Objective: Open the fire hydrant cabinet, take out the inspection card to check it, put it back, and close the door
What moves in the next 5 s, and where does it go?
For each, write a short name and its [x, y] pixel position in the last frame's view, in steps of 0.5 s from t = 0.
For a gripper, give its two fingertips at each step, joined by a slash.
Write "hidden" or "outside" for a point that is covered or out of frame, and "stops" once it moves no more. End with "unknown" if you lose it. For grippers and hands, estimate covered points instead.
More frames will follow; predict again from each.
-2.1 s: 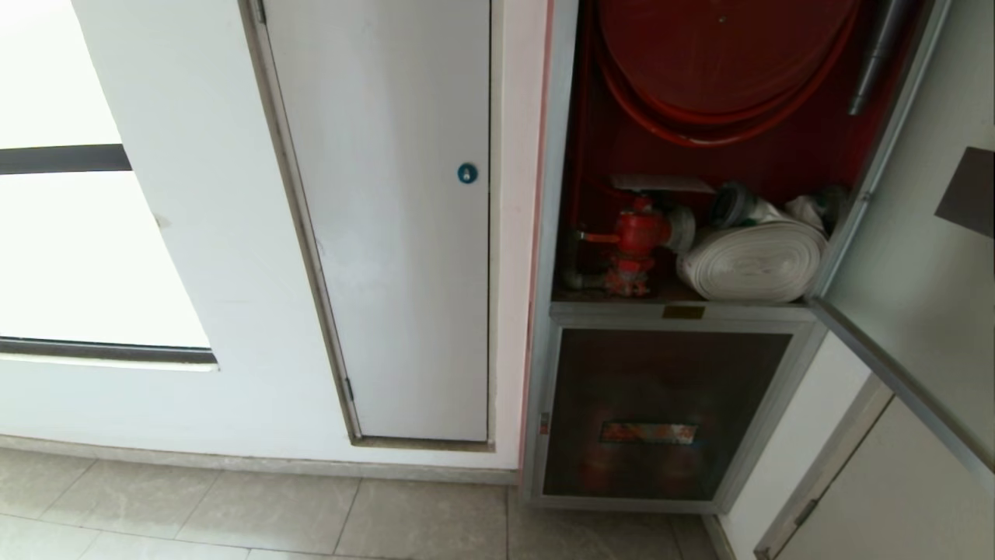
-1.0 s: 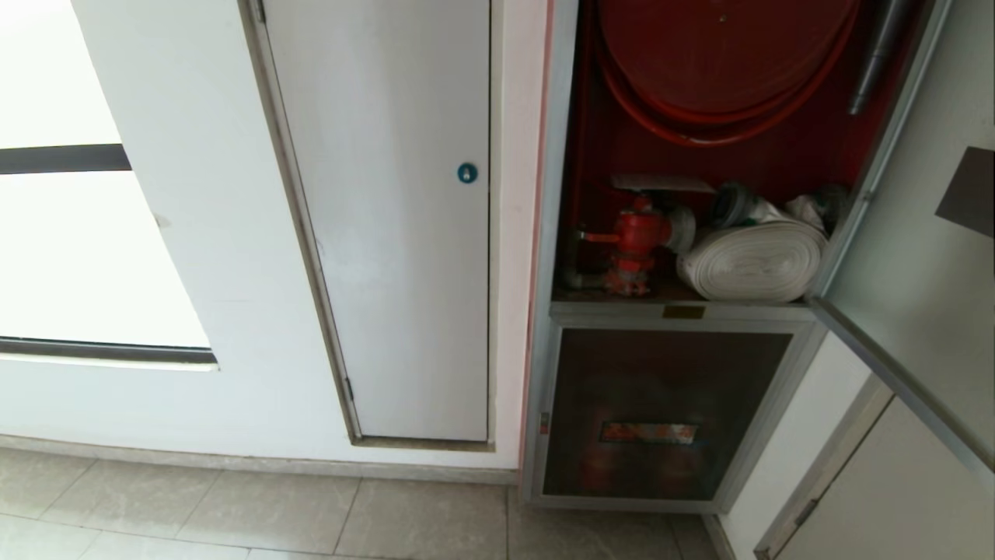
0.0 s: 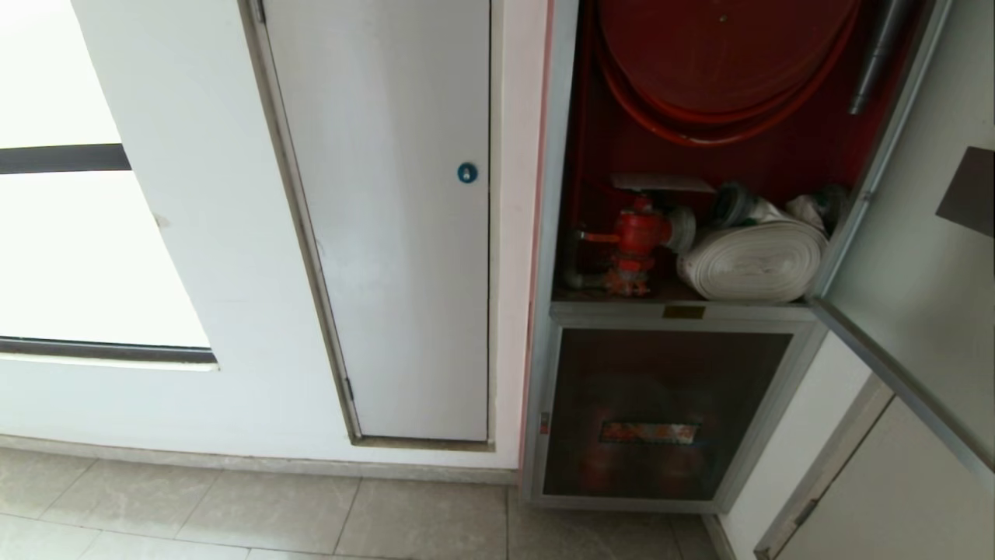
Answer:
glass hydrant cabinet door with metal frame: [930, 226] [930, 226] [930, 227] [927, 233] [916, 225] [904, 217] [888, 208] [840, 191] [792, 170] [764, 161] [751, 156]
right gripper: outside outside outside outside outside outside [922, 263]/[927, 256] [830, 231]/[833, 225] [745, 212]/[748, 205] [688, 200]/[691, 195] [666, 211]/[669, 205]

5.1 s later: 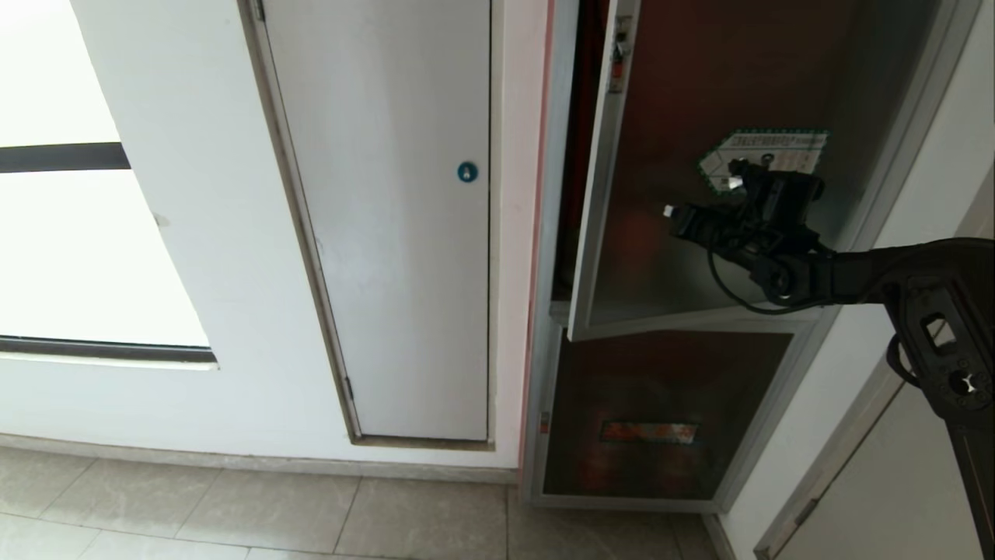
right gripper: [664, 213]/[667, 207] [676, 232]/[679, 226] [713, 232]/[716, 226] [769, 232]/[772, 226] [910, 263]/[915, 256] outside outside outside outside outside outside

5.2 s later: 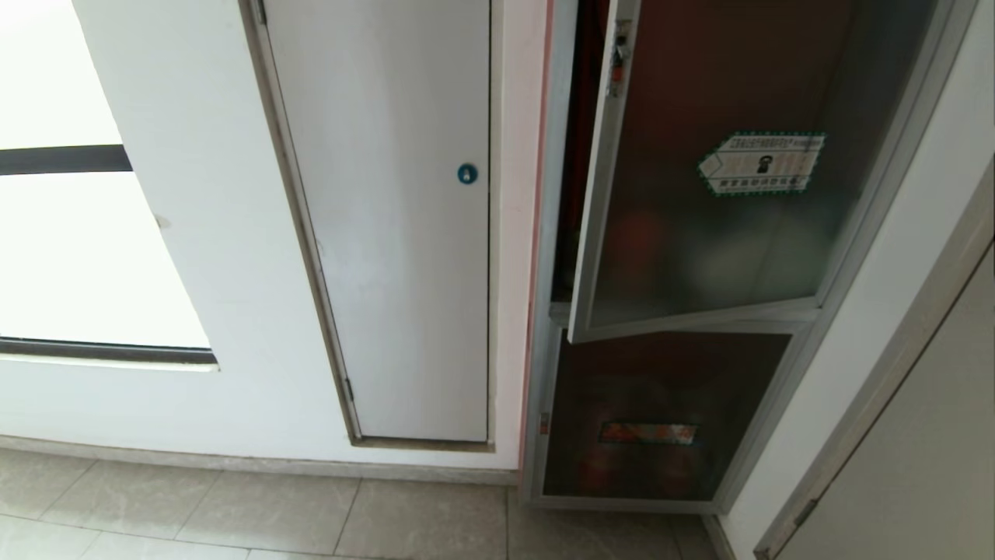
glass hydrant cabinet door with metal frame: [749, 156] [749, 156] [749, 156] [749, 156] [749, 156] [749, 156] [754, 157] [776, 165] [809, 182] [839, 211] [868, 257]

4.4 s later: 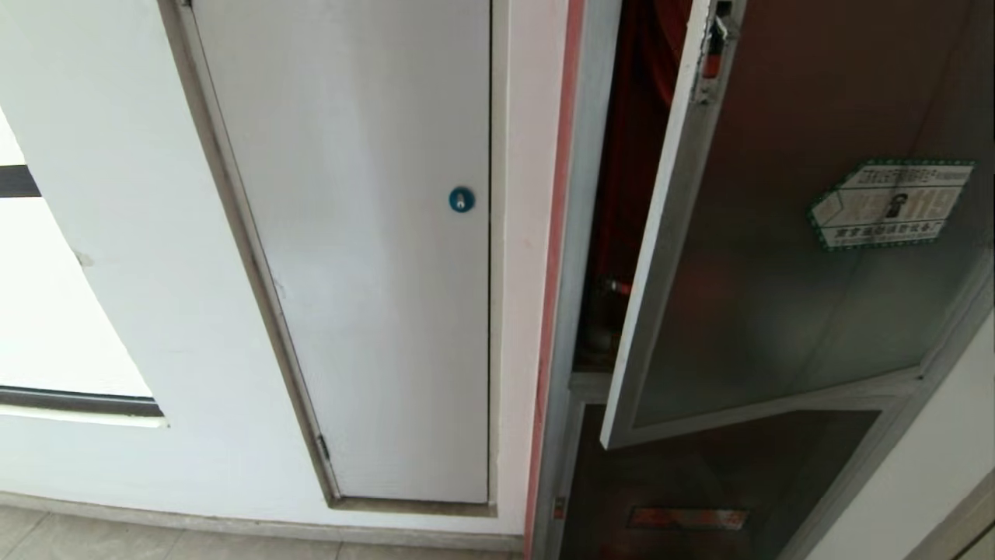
glass hydrant cabinet door with metal frame: [833, 202] [862, 248] [914, 303] [909, 299] [908, 299] [908, 299] [908, 299] [906, 297] [893, 290] [866, 269] [845, 252]
right gripper: outside outside outside outside outside outside [950, 492]/[942, 471] [850, 404]/[844, 389] [804, 357]/[800, 346] [741, 320]/[742, 312] [698, 298]/[700, 291]

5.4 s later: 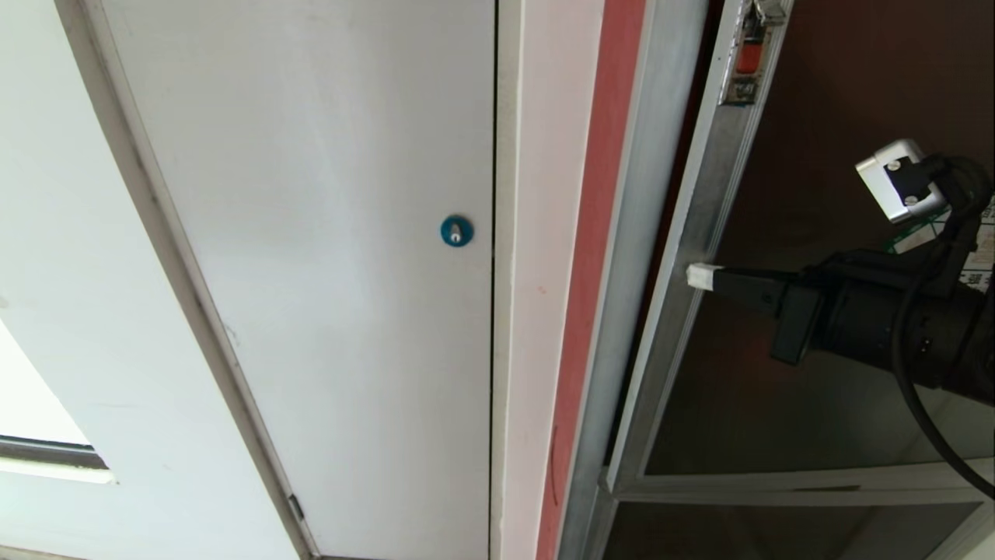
glass hydrant cabinet door with metal frame: [835, 244] [828, 240] [821, 235] stops
right gripper: [689, 278]/[690, 271] [671, 278]/[674, 271] [659, 269]/[662, 261] [656, 262]/[659, 255] [681, 256]/[685, 248] [716, 212]/[721, 203] [759, 103]/[764, 94] [790, 7]/[796, 0] [768, 1]/[774, 0] [745, 0]/[749, 0] [727, 11]/[731, 5]

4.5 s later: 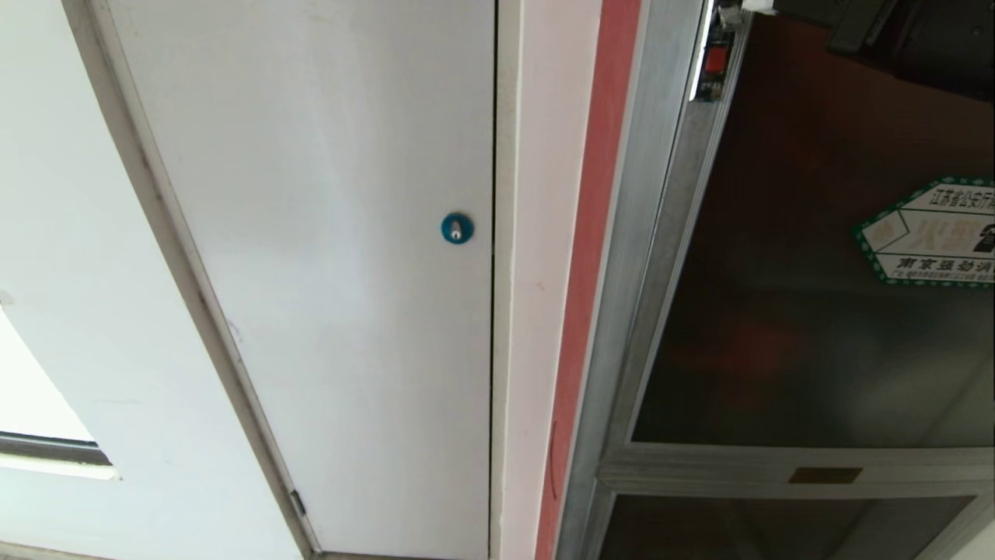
right gripper: [743, 0]/[748, 0] [726, 12]/[730, 6] [716, 27]/[721, 20] [708, 42]/[712, 36] [703, 53]/[707, 47] [758, 25]/[763, 22] [813, 3]/[819, 3] [873, 29]/[879, 22] outside outside outside

